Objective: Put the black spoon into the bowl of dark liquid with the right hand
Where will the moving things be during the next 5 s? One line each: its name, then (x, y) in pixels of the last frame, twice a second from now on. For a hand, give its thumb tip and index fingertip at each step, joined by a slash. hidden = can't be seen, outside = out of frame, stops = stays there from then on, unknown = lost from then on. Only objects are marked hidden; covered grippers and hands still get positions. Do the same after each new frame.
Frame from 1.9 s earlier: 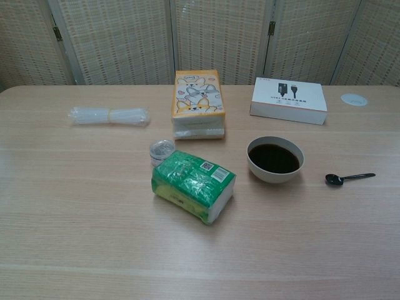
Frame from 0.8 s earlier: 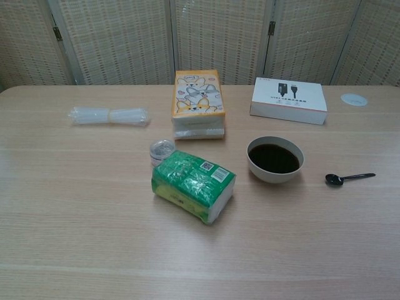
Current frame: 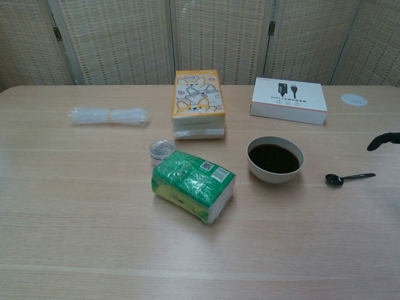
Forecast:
black plastic spoon: (348, 179) (348, 179) (348, 178) (350, 176) (350, 175) (348, 176) (364, 206) (371, 211) (371, 211) (371, 211) (363, 207)
right robot hand: (399, 171)/(369, 149) (374, 179)/(343, 169) (362, 186)/(333, 180) (380, 195)/(347, 187) (389, 199)/(355, 191) (389, 199)/(357, 190) (398, 198)/(366, 190) (390, 209)/(354, 177) (391, 224)/(356, 184) (381, 224)/(348, 186) (367, 217)/(338, 183)

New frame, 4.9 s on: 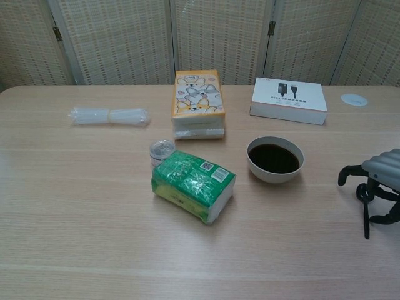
black plastic spoon: (366, 209) (354, 202) (350, 199) (349, 199) (349, 199) (349, 199) (348, 197) (346, 195) (328, 176) (290, 146) (262, 134)
right robot hand: (371, 219)/(341, 184) (352, 207)/(326, 175) (345, 202)/(325, 179) (347, 200)/(334, 186) (345, 203)/(335, 192) (340, 208)/(331, 198) (338, 206)/(333, 200) (337, 203)/(334, 200) (317, 179)/(313, 174) (282, 141)/(280, 136) (259, 125)/(258, 121)

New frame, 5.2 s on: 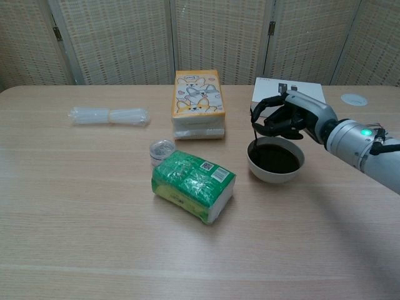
black plastic spoon: (256, 136) (259, 150) (264, 142) (263, 152) (271, 154) (261, 150) (271, 154) (259, 151) (276, 154) (259, 149) (270, 156)
right robot hand: (254, 125)/(253, 121) (257, 142)/(255, 137) (262, 134)/(261, 129) (260, 145)/(259, 141) (270, 146)/(269, 141) (257, 142)/(256, 138) (269, 146)/(267, 142) (254, 142)/(252, 139) (274, 145)/(272, 141) (254, 142)/(252, 138) (268, 150)/(267, 146)

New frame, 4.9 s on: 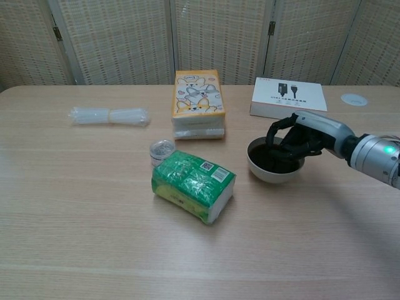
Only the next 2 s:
black plastic spoon: (271, 156) (263, 153) (273, 152) (270, 159) (265, 163)
right robot hand: (269, 151)/(268, 147) (260, 145)/(258, 141) (271, 144)/(269, 140) (288, 149)/(277, 121) (350, 131)/(329, 109)

